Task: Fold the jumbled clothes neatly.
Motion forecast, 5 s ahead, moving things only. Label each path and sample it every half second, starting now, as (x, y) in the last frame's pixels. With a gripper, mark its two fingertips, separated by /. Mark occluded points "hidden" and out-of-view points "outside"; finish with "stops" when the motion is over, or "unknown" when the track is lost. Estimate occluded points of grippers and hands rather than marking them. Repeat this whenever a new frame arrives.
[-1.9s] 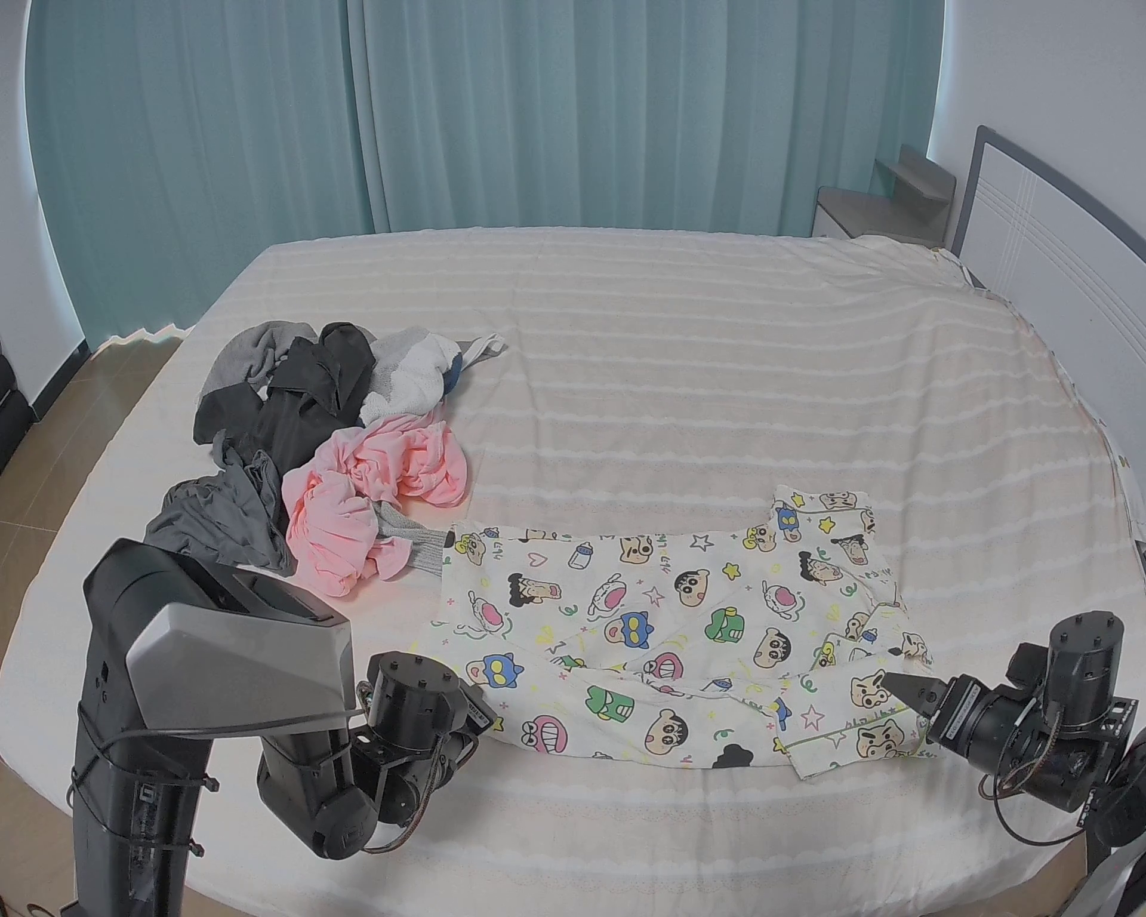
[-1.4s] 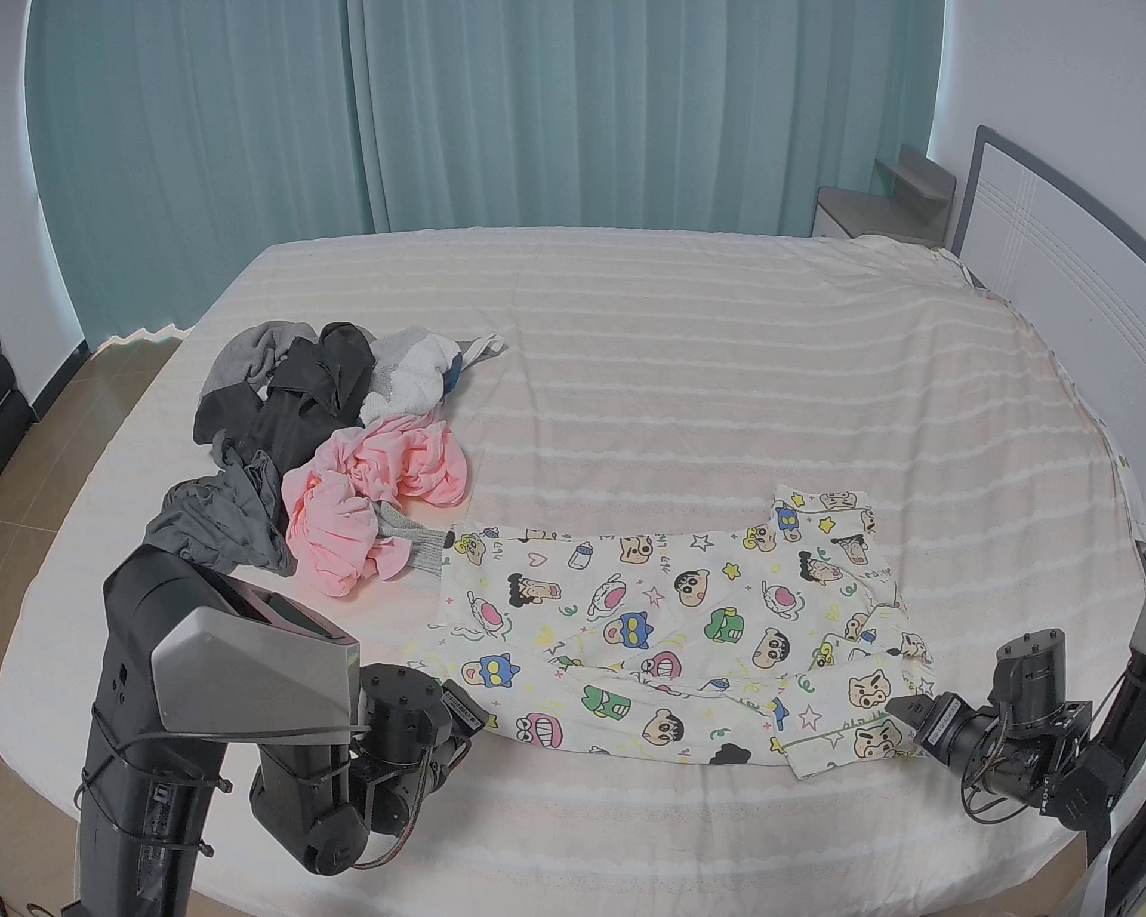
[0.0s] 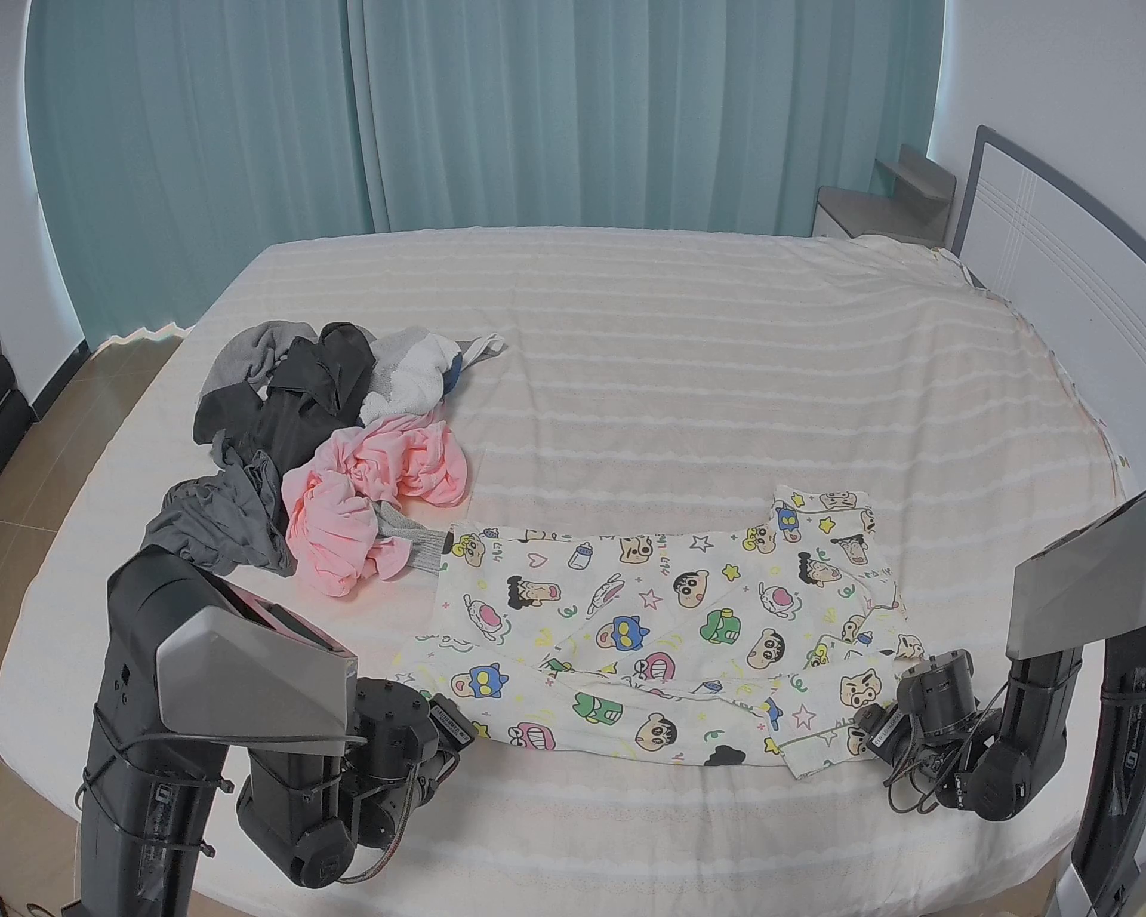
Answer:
white cartoon-print pajama shirt: (670, 641) (670, 641) (670, 641) (668, 644) (660, 661) (652, 680) (648, 693) stops
robot's left gripper: (444, 703)/(448, 701) (444, 704)/(447, 702) (443, 704)/(446, 702) (441, 710)/(444, 708) (426, 739)/(429, 736) (412, 774)/(415, 772) (413, 792)/(417, 790) (380, 808)/(446, 772) (348, 783)/(412, 741) (352, 753)/(413, 708) (382, 764)/(445, 726)
robot's right gripper: (862, 705)/(915, 750) (866, 706)/(919, 750) (873, 693)/(914, 731) (890, 713)/(894, 717) (892, 729)/(897, 732) (898, 755)/(904, 758) (891, 768)/(896, 771) (866, 755)/(925, 781) (888, 713)/(953, 742) (870, 679)/(934, 707) (846, 731)/(911, 752)

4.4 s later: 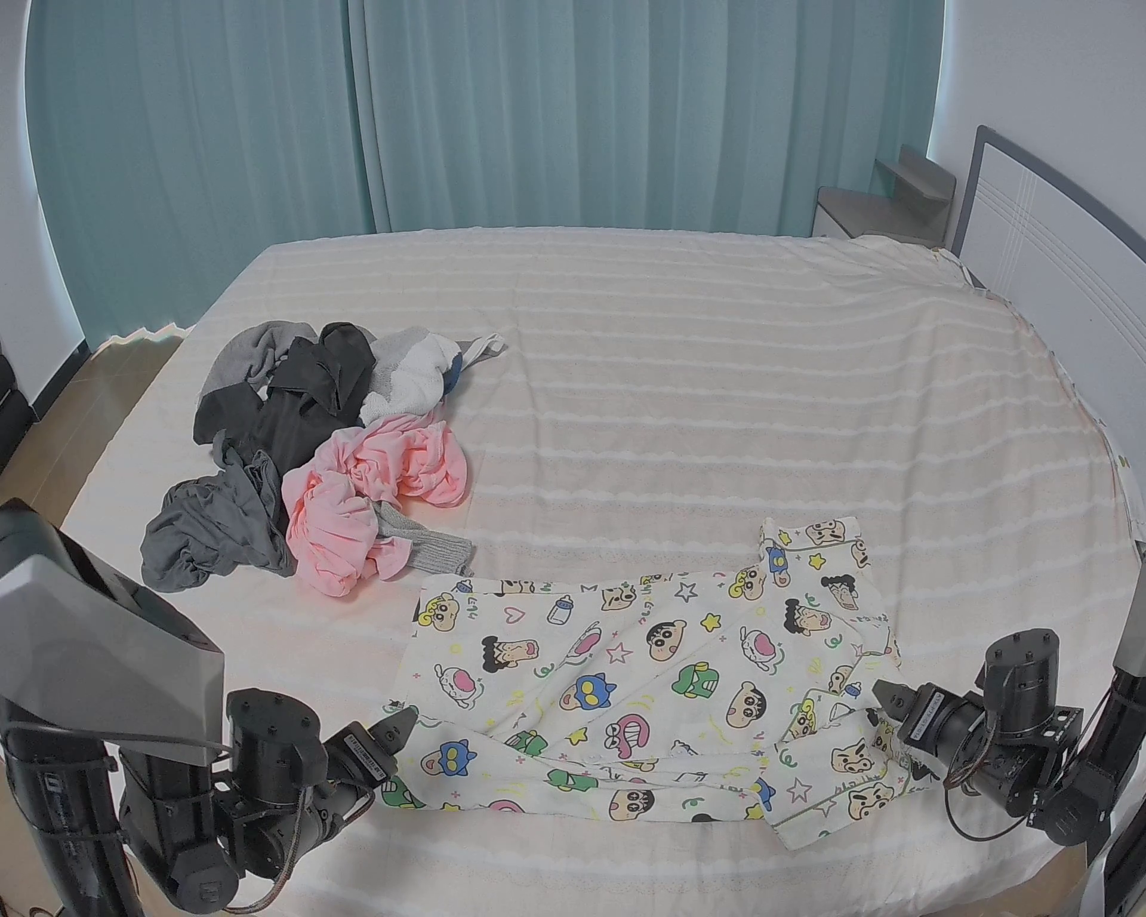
robot's left gripper: (344, 759)/(406, 715) (379, 763)/(441, 724) (385, 770)/(449, 733) (409, 747)/(476, 717) (351, 734)/(416, 705) (348, 672)/(415, 645) (395, 579)/(469, 564) (414, 589)/(484, 583) (415, 606)/(483, 608) stops
robot's right gripper: (882, 676)/(945, 706) (845, 722)/(910, 744) (868, 723)/(930, 745) (885, 680)/(944, 708) (889, 648)/(947, 677) (894, 635)/(951, 665) (899, 620)/(957, 649) (895, 619)/(954, 645) (892, 623)/(950, 649) (889, 628)/(948, 652) (894, 619)/(952, 644)

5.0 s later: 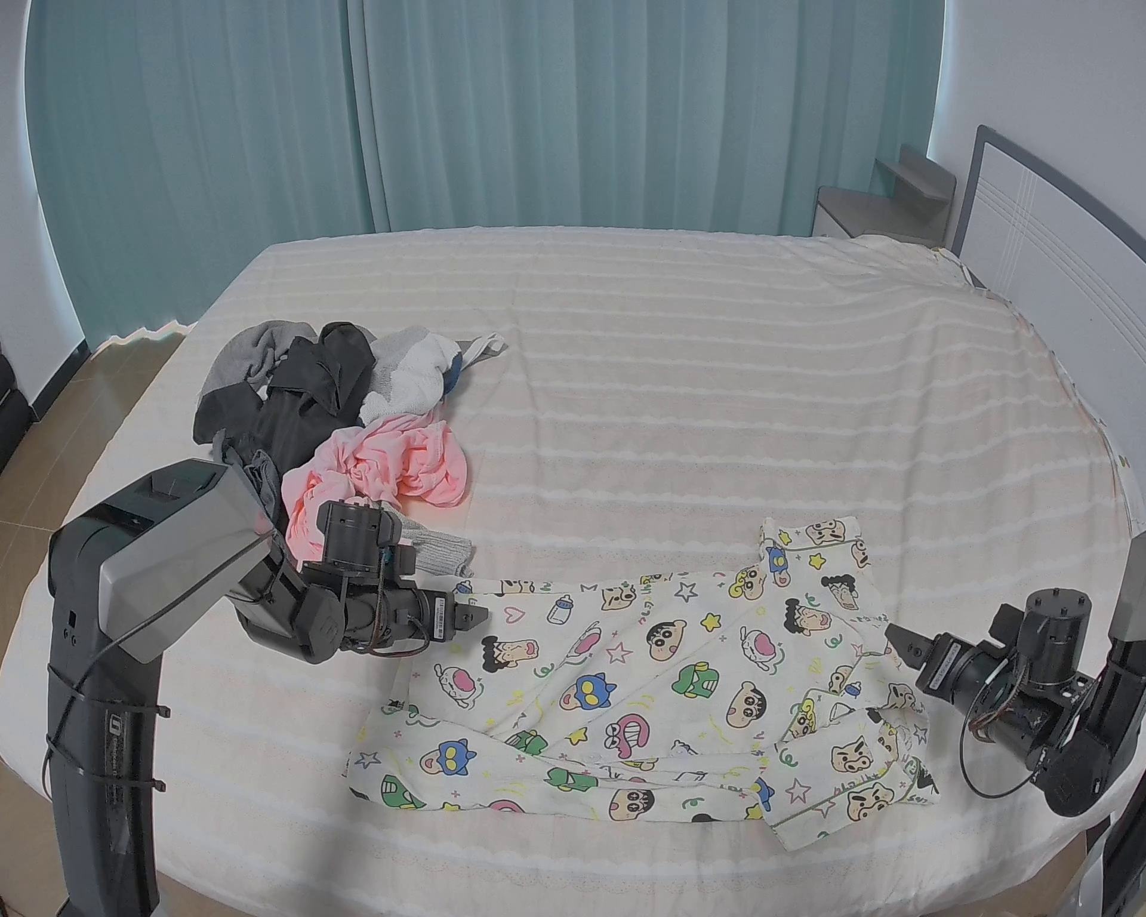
white cartoon-print pajama shirt: (648, 693) (648, 693) (645, 688) (646, 688) (645, 688) (645, 687) (645, 682) (645, 677) (645, 679) (645, 697) (646, 724)
robot's left gripper: (412, 600)/(480, 608) (452, 604)/(458, 604) (431, 579)/(434, 579) (457, 575)/(461, 575) (459, 576)/(462, 575) (440, 565)/(443, 564) (433, 552)/(436, 551) (427, 548)/(430, 548) (415, 558)/(418, 558) (406, 584)/(410, 584) (401, 628)/(404, 629)
robot's right gripper: (894, 619)/(952, 644) (866, 594)/(925, 613) (868, 536)/(919, 555) (850, 540)/(895, 558) (808, 549)/(852, 564) (828, 549)/(831, 551) (848, 517)/(850, 517) (860, 508)/(862, 508) (870, 530)/(872, 531) (892, 585)/(893, 585) (898, 652)/(899, 652)

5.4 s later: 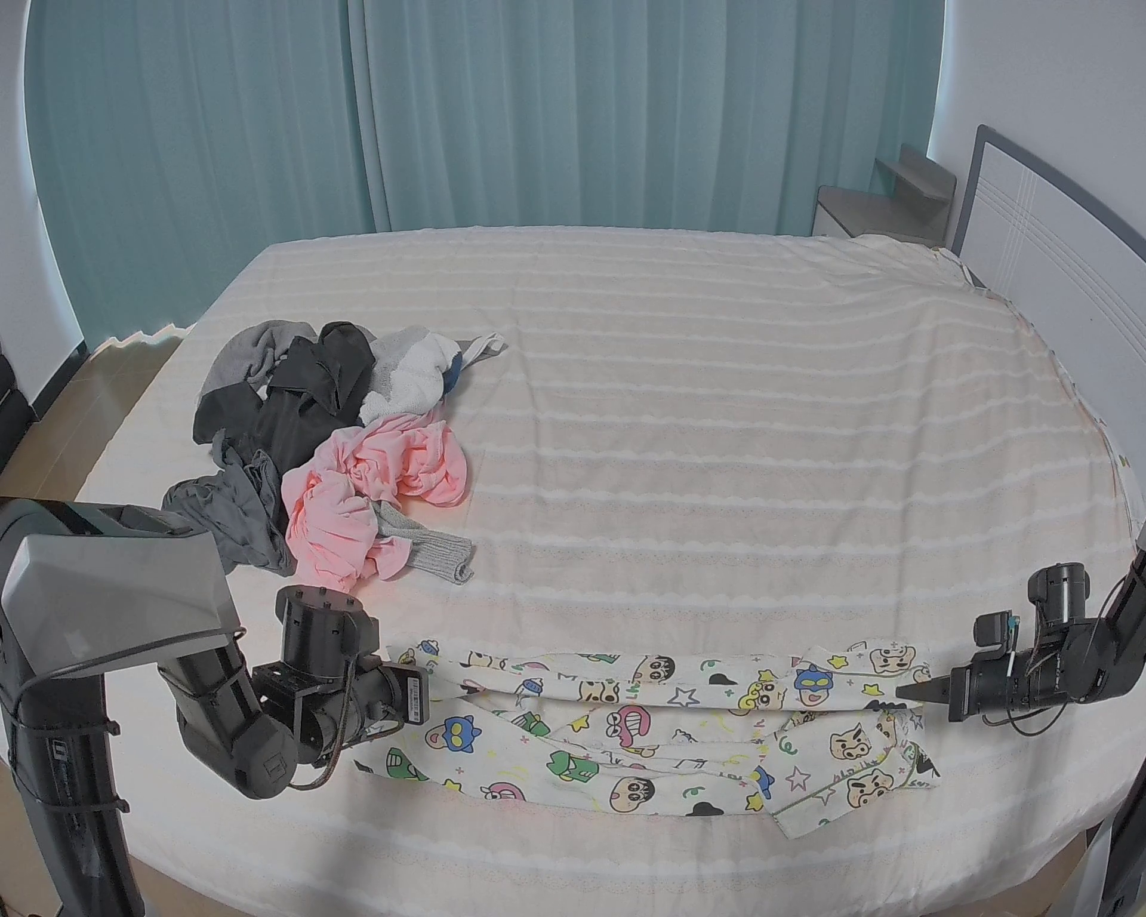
robot's left gripper: (404, 661)/(408, 661) (406, 687)/(410, 687) (408, 700)/(411, 700) (374, 678)/(457, 691) (350, 667)/(424, 650) (297, 679)/(340, 623) (313, 713)/(349, 654) (316, 724)/(353, 666) stops
robot's right gripper: (899, 682)/(900, 682) (895, 715)/(896, 714) (892, 721)/(894, 721) (880, 721)/(919, 708) (924, 669)/(961, 658) (886, 654)/(924, 629) (855, 680)/(899, 643) (857, 687)/(900, 647) (854, 694)/(897, 655) (873, 681)/(875, 679) (875, 653)/(877, 651)

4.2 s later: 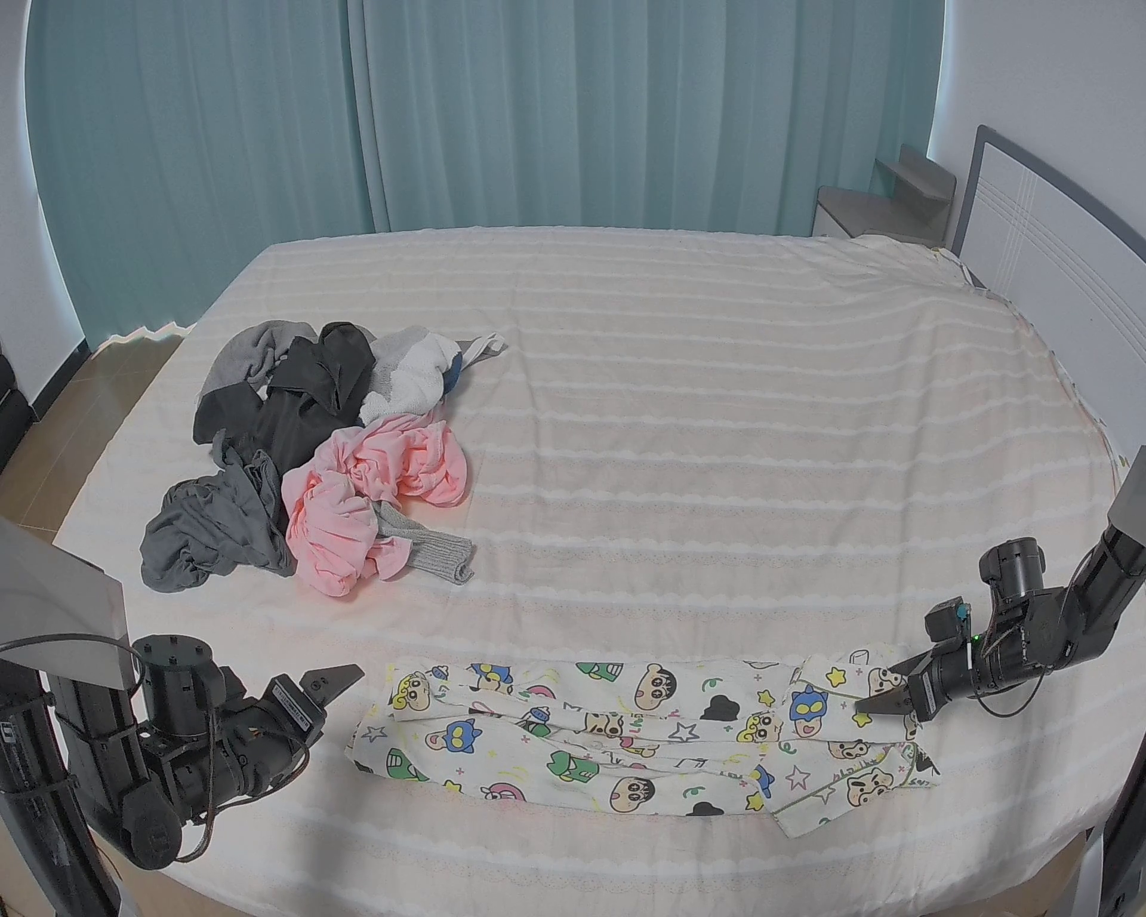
robot's left gripper: (318, 729)/(355, 671) (317, 729)/(355, 672) (317, 729)/(355, 672) (317, 729)/(355, 672) (317, 730)/(356, 673) (318, 731)/(356, 674) (318, 731)/(356, 674) (319, 733)/(357, 677) (318, 737)/(356, 680) (313, 734)/(352, 678) (336, 692)/(401, 670)
robot's right gripper: (857, 695)/(889, 665) (877, 674)/(879, 672) (863, 641)/(865, 638) (851, 631)/(853, 628) (844, 628)/(846, 625) (829, 633)/(875, 595) (810, 637)/(862, 600) (748, 656)/(799, 644) (744, 703)/(796, 691) (791, 637)/(846, 629) (953, 609)/(1006, 614)

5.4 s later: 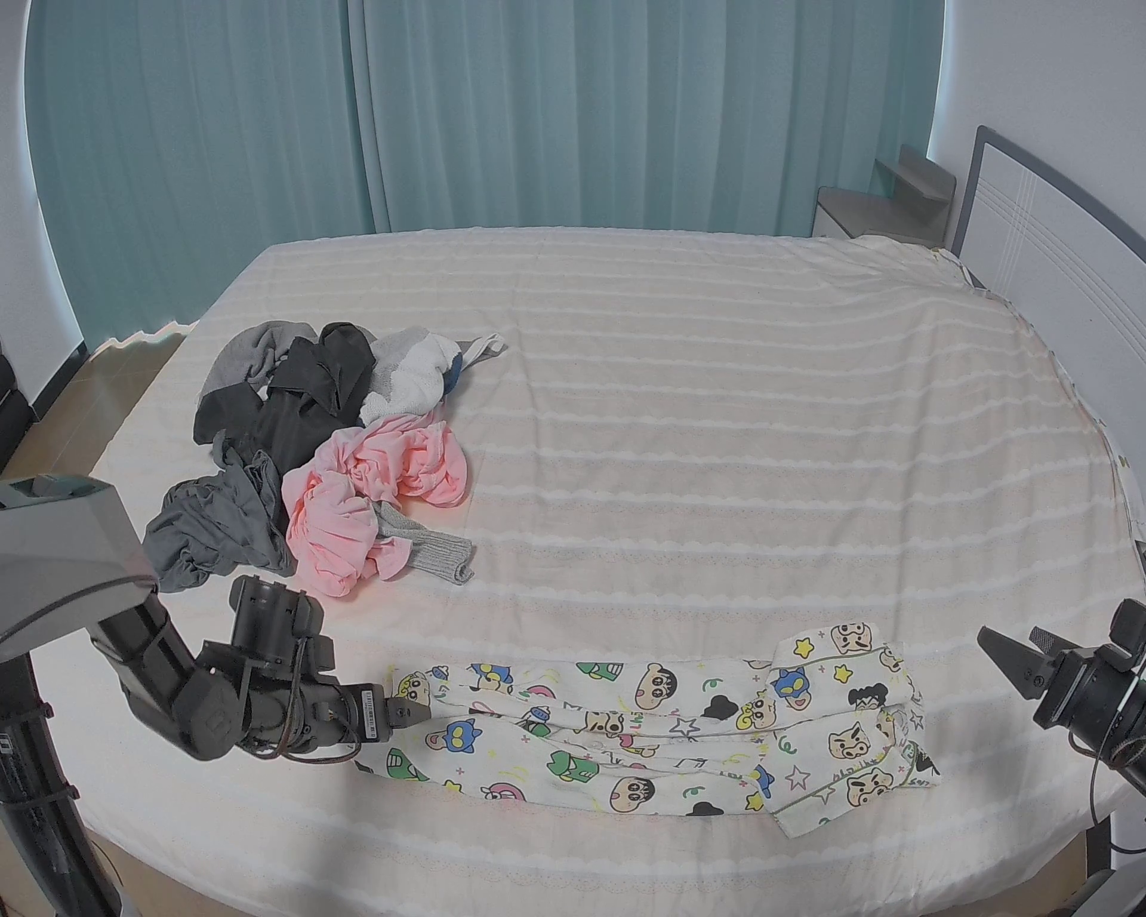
white cartoon-print pajama shirt: (654, 731) (654, 731) (654, 731) (654, 731) (648, 730) (633, 728) (619, 726) (551, 718) (466, 708) (452, 703) (497, 706)
robot's left gripper: (348, 713)/(424, 708) (362, 666)/(437, 683) (373, 687)/(444, 711) (383, 695)/(452, 722) (421, 713)/(437, 720) (410, 706)/(414, 708) (366, 686)/(371, 687) (293, 667)/(297, 667) (202, 647)/(205, 646) (208, 619)/(211, 618) (372, 593)/(377, 593)
robot's right gripper: (988, 621)/(1036, 624) (1004, 669)/(1036, 674) (1001, 686)/(1031, 686) (999, 690)/(1030, 690) stops

